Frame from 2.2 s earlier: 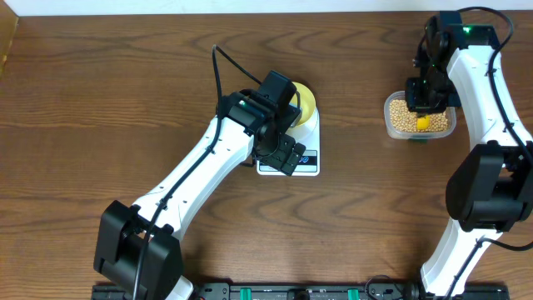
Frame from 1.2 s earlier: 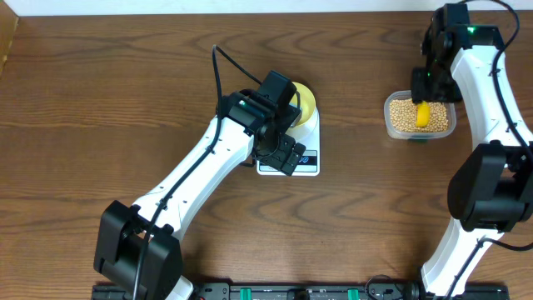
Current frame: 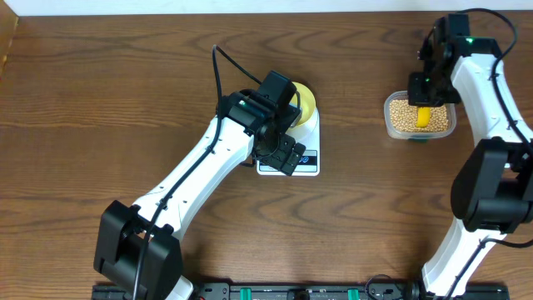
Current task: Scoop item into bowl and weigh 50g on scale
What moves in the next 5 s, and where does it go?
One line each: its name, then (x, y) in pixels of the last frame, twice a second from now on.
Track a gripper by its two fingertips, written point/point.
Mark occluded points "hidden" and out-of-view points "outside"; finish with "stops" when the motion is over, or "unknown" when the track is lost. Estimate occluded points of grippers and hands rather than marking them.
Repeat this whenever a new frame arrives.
yellow measuring scoop: (424, 114) (425, 114) (422, 112) (418, 109) (417, 107) (429, 108) (437, 104) (434, 92) (423, 81) (390, 78) (343, 80)
robot's right gripper: (421, 102)/(421, 102) (420, 101)/(420, 101) (422, 100)/(422, 100) (418, 101)/(418, 101) (426, 97)/(426, 97) (442, 102)/(442, 102) (452, 98)/(452, 98) (451, 88)/(451, 88) (445, 76)/(445, 76) (407, 70)/(407, 70) (349, 66)/(349, 66)

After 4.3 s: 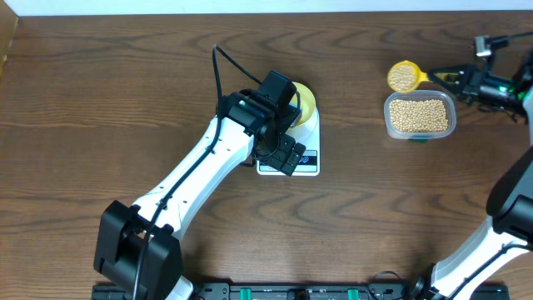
yellow measuring scoop: (409, 77) (362, 79) (315, 81) (302, 86) (299, 88) (299, 89) (300, 90) (303, 82) (303, 77) (301, 73) (301, 73)
robot's right gripper: (426, 73)/(426, 73) (373, 66)/(373, 66) (321, 71)/(321, 71) (310, 78)/(310, 78) (305, 80)/(305, 80) (306, 81)/(306, 81) (306, 82)/(306, 82) (311, 71)/(311, 71) (309, 71)/(309, 71) stops

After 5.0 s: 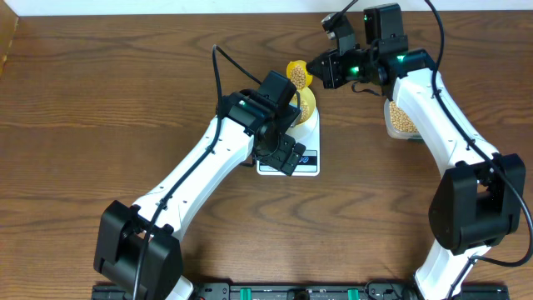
yellow measuring scoop: (301, 73) (301, 77) (301, 80) (298, 83) (295, 83) (297, 81) (296, 82) (295, 84) (297, 82) (348, 68) (436, 85)
robot's right gripper: (307, 68)/(307, 68) (302, 75)/(302, 75) (307, 75)/(307, 75) (296, 82)/(296, 82) (298, 81)/(298, 81) (301, 75)/(301, 75) (300, 81)/(300, 81) (297, 83)/(297, 83) (301, 80)/(301, 80) (358, 64)/(358, 64) (428, 74)/(428, 74)

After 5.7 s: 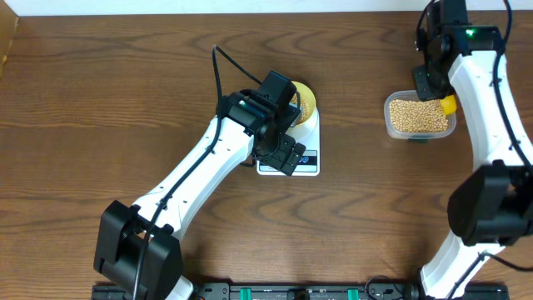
yellow measuring scoop: (446, 103) (435, 110) (422, 113) (413, 108) (415, 106) (419, 105) (421, 105) (421, 101) (418, 97) (401, 89) (381, 80)
robot's right gripper: (437, 91)/(437, 91) (426, 104)/(426, 104) (417, 98)/(417, 98) (408, 96)/(408, 96) (421, 93)/(421, 93) (425, 95)/(425, 95) (434, 95)/(434, 95) (434, 91)/(434, 91) (432, 88)/(432, 88) (428, 80)/(428, 80) (411, 72)/(411, 72)

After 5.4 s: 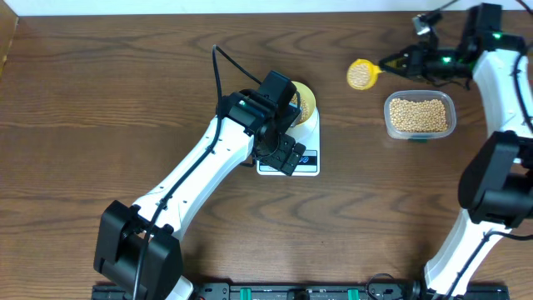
yellow measuring scoop: (366, 73) (340, 74) (316, 74) (304, 80) (294, 90) (295, 94) (296, 93) (297, 92) (294, 93) (290, 95) (288, 96)
robot's right gripper: (376, 64)/(376, 64) (339, 63)/(339, 63) (326, 64)/(326, 64) (311, 71)/(311, 71) (296, 80)/(296, 80) (297, 79)/(297, 79) (297, 77)/(297, 77) (297, 76)/(297, 76) (297, 76)/(297, 76) (292, 78)/(296, 76) (288, 80)/(302, 74)

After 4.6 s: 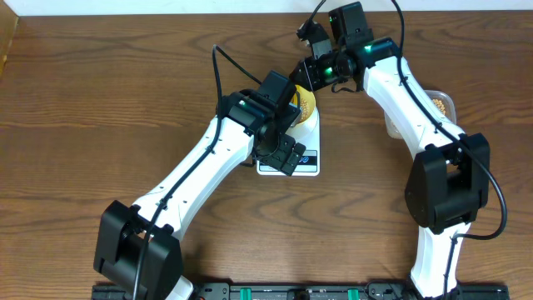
yellow measuring scoop: (289, 95) (288, 96) (290, 95) (292, 93) (294, 91) (294, 89) (293, 88) (293, 85) (293, 81) (290, 80) (288, 79)
robot's right gripper: (291, 78)/(298, 76) (286, 80)/(303, 74) (291, 80)/(300, 76) (298, 81)/(302, 79) (300, 80)/(300, 80) (303, 74)/(303, 74) (302, 76)/(302, 76) (298, 78)/(298, 78) (299, 74)/(299, 74) (296, 74)/(296, 74) (292, 68)/(292, 68)

